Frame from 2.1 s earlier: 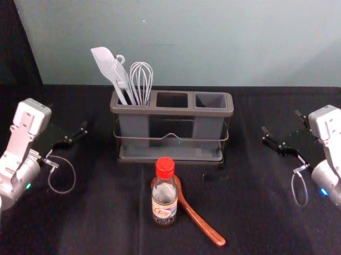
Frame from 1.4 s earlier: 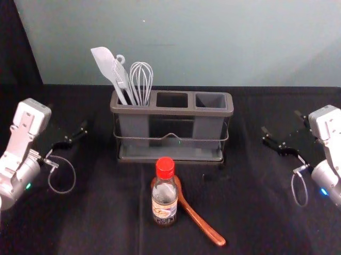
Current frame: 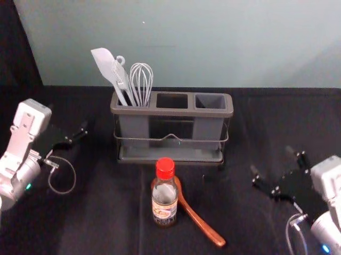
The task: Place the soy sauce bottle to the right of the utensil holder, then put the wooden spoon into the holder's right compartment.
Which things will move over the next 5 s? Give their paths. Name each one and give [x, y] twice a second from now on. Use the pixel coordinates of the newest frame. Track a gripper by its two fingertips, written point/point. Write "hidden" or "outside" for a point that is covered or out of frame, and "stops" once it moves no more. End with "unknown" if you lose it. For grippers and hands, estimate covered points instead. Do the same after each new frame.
soy sauce bottle with red cap: [165, 193] [165, 193] [165, 193] [165, 193] [165, 193] [165, 193] [165, 193] [165, 193] [172, 180] [215, 159] [251, 147]
robot's right gripper: [255, 169]/[288, 150] [228, 188]/[261, 166] [185, 197]/[219, 169] [159, 187]/[190, 158] [147, 178]/[177, 151] [145, 177]/[175, 150] [148, 172]/[170, 153] [154, 167]/[165, 156] [164, 153]/[176, 142] [212, 129]/[224, 120] [251, 119]/[263, 112]

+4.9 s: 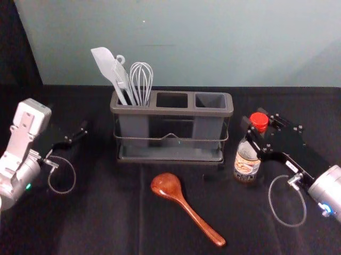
soy sauce bottle with red cap: [250, 149] [254, 135] [249, 129] [247, 128] stops
robot's right gripper: [247, 121]/[259, 114] [251, 108]/[263, 102] [248, 101]/[259, 96] [248, 101]/[260, 96] [247, 104]/[259, 99] [247, 94]/[274, 83] [208, 116]/[239, 96] [170, 150]/[199, 129] [161, 162]/[190, 143] [161, 162]/[190, 143] [162, 174]/[190, 155]

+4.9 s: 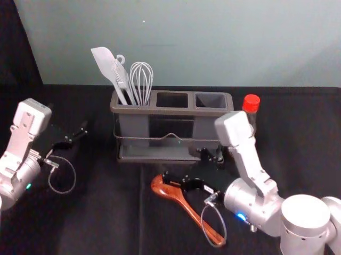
wooden spoon: [184, 205] [184, 205] [184, 205] [184, 205] [184, 205] [184, 205] [184, 205] [184, 205] [188, 201] [204, 186] [220, 153]
robot's right gripper: [163, 170]/[191, 151] [158, 185]/[186, 164] [153, 186]/[181, 167] [151, 191]/[178, 173] [151, 192]/[178, 173] [151, 191]/[178, 173] [151, 192]/[178, 174] [152, 192]/[177, 174] [154, 188]/[177, 172] [169, 171]/[194, 155] [193, 130]/[223, 113]

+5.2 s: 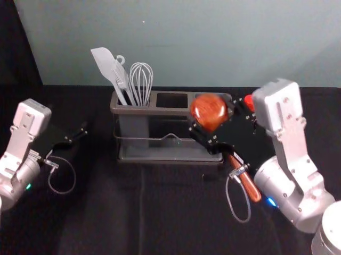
wooden spoon: [223, 137] [221, 124] [219, 109] [216, 87] [213, 65] [214, 35] [215, 38] [213, 51] [211, 63] [209, 76] [209, 89]
robot's right gripper: [193, 116]/[224, 97] [193, 106]/[227, 83] [192, 106]/[227, 84] [193, 103]/[228, 81] [186, 49]/[219, 25] [194, 16]/outside [199, 19]/[233, 5] [194, 31]/[227, 20] [194, 49]/[225, 38] [197, 55]/[228, 45] [195, 56]/[230, 44]

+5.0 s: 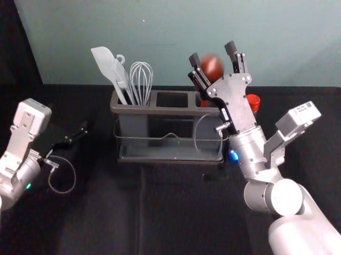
wooden spoon: [209, 89] [218, 101] [224, 104] stops
robot's right gripper: [195, 56]/[230, 44] [193, 55]/[230, 43] [196, 35]/[236, 18] outside [291, 22]/[337, 6] [293, 67]/[333, 53] [287, 97]/[324, 85] [279, 109]/[313, 97] stops

